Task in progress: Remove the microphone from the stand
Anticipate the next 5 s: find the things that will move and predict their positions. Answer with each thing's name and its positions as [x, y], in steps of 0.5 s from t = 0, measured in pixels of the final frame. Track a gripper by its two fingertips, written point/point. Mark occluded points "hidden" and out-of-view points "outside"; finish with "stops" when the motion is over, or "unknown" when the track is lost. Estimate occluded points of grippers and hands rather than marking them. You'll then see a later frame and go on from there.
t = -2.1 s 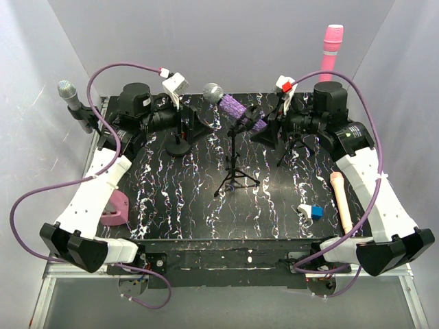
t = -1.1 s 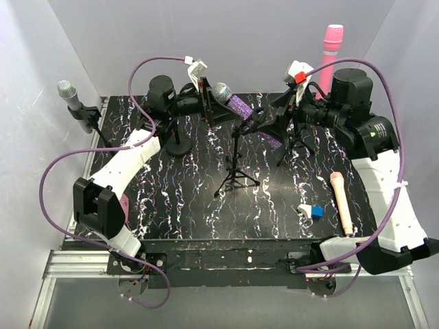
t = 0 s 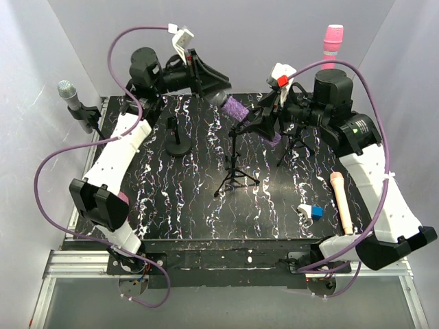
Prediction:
purple glitter microphone: [246, 117] [248, 117] [250, 117] [229, 98] [202, 76] [195, 80] [203, 92] [234, 83] [356, 115] [342, 178] [331, 185]
robot's left gripper: [229, 80]/[231, 83] [210, 87]/[221, 91] [232, 94]/[239, 100] [222, 83]/[227, 85] [168, 45]/[175, 45] [183, 55]/[187, 61] [190, 67]/[193, 76] [182, 52]/[193, 69] [183, 57]/[195, 70] [185, 62]/[197, 74] [184, 69]/[197, 79]
robot's right gripper: [246, 125]/[256, 105] [249, 125]/[258, 107] [249, 126]/[258, 108] [249, 126]/[258, 107] [250, 126]/[259, 108] [235, 107]/[245, 83] [198, 117]/[202, 103] [223, 85]/[231, 75] [352, 137]/[368, 135] [335, 185]/[347, 184] [325, 189]/[335, 188]

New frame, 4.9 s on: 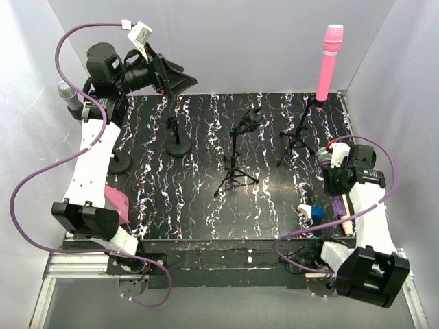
purple glitter microphone: [332, 184] [325, 194] stops
black tripod stand with ring mount: [237, 154] [237, 154] [237, 154] [237, 154] [237, 154] [237, 154] [229, 158] [227, 162] [226, 166] stops
robot's left gripper: [184, 69]/[197, 79] [182, 69]/[196, 80] [183, 70]/[197, 80] [195, 97]/[201, 112] [230, 122]/[236, 139] [235, 133]/[240, 140] [232, 137]/[233, 141] [229, 144]/[228, 148] stops
robot's right gripper: [326, 190]/[336, 188] [322, 202]/[332, 200] [319, 201]/[336, 197] [321, 172]/[342, 167] [293, 170]/[309, 161] [286, 162]/[300, 155] [258, 173]/[264, 165] [243, 165]/[245, 162] [230, 162]/[231, 163] [230, 166]/[231, 167] [231, 167]/[231, 168]

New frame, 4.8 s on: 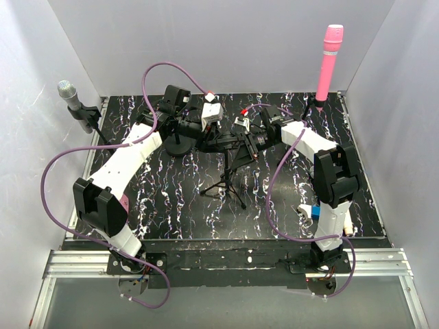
robot's left gripper: [228, 147]/[228, 151] [229, 146]/[229, 150] [228, 145]/[229, 148] [225, 145]/[226, 148] [225, 145]/[226, 148] [225, 144]/[226, 148] [225, 144]/[226, 147] [224, 143]/[225, 147] [224, 143]/[225, 147] [224, 144]/[225, 147] [219, 149]/[224, 169]
robot's right gripper: [230, 167]/[231, 167] [232, 168]/[232, 168] [234, 170]/[234, 170] [238, 185]/[238, 172] [246, 168]/[250, 156] [235, 172]/[238, 168] [232, 169]/[236, 167] [238, 176]/[243, 175] [232, 166]/[238, 164] [240, 178]/[247, 176] [251, 174]/[258, 170]

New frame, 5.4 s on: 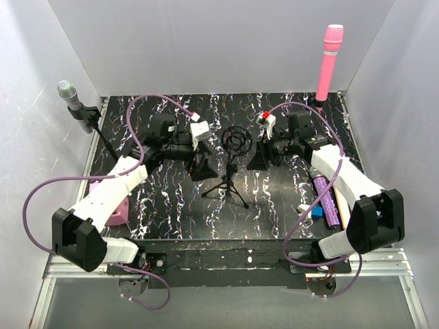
black tripod stand with ring mount: [230, 166] [231, 166] [235, 155] [226, 123] [221, 112] stops
pink microphone: [328, 66] [328, 66] [328, 66] [328, 66] [328, 66] [328, 66] [328, 66] [321, 66] [284, 72] [255, 91] [252, 92]
black tripod stand with clip: [299, 134] [299, 134] [299, 134] [299, 134] [299, 134] [299, 134] [299, 134] [295, 135] [263, 144] [244, 162] [243, 162]
robot's left gripper: [212, 154]/[219, 175] [228, 165]/[237, 179] [236, 159]/[238, 163] [228, 123]/[231, 126] [212, 115]/[227, 128] [203, 107]/[220, 120] [216, 114]/[231, 130] [220, 115]/[234, 133] [224, 108]/[236, 129] [240, 110]/[246, 133] [252, 128]/[253, 139]
robot's right gripper: [247, 167]/[252, 160] [261, 169]/[268, 164] [271, 170]/[280, 164] [283, 173]/[293, 167] [314, 156]/[332, 155] [324, 98]/[344, 95] [317, 73]/[337, 70] [315, 73]/[324, 70] [273, 83]/[276, 77] [250, 106]/[250, 99] [248, 109]/[247, 102]

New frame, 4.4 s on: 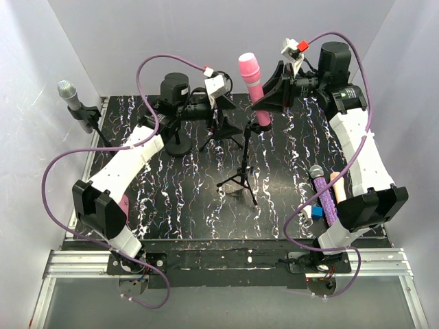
pink microphone: [255, 90] [253, 92] [246, 92] [239, 88] [238, 86] [237, 87] [238, 84] stops
black tripod stand with clip: [244, 162] [243, 162] [241, 160] [237, 155] [235, 154] [235, 154] [236, 152] [235, 149] stops
robot's left gripper: [236, 108]/[243, 131] [251, 127]/[252, 141] [250, 129]/[251, 137] [239, 121]/[245, 128] [230, 122]/[247, 140] [228, 93]/[245, 115] [244, 82]/[254, 93] [246, 81]/[253, 87] [240, 79]/[248, 84] stops
robot's right gripper: [252, 105]/[251, 98] [248, 110]/[247, 102] [246, 109]/[248, 95] [252, 120]/[262, 107] [256, 130]/[266, 122] [254, 140]/[261, 134] [250, 139]/[255, 135] [244, 122]/[249, 123] [243, 113]/[246, 114] [243, 109]/[245, 110] [242, 108]/[244, 109]

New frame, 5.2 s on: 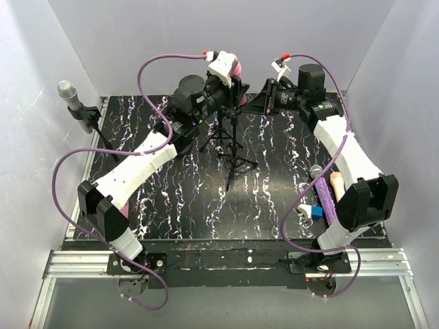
pink microphone: [238, 81] [241, 82] [239, 82] [239, 83] [239, 83] [239, 83] [239, 83] [239, 84] [239, 84] [238, 81] [222, 73]
robot's left gripper: [240, 79]/[248, 84] [243, 81]/[251, 86] [241, 81]/[249, 86] [242, 82]/[250, 86] [242, 82]/[250, 87] [242, 82]/[250, 87] [242, 83]/[250, 88] [243, 83]/[251, 89] [243, 84]/[251, 89] [242, 82]/[249, 88] [228, 71]/[236, 77]
robot's right gripper: [242, 109]/[243, 109] [245, 115]/[247, 112] [245, 135]/[250, 118] [255, 118]/[265, 109] [249, 114]/[256, 113] [247, 111]/[253, 111] [247, 123]/[252, 123] [247, 126]/[254, 123] [238, 113]/[249, 113] [235, 114]/[246, 117] [237, 114]/[247, 118]

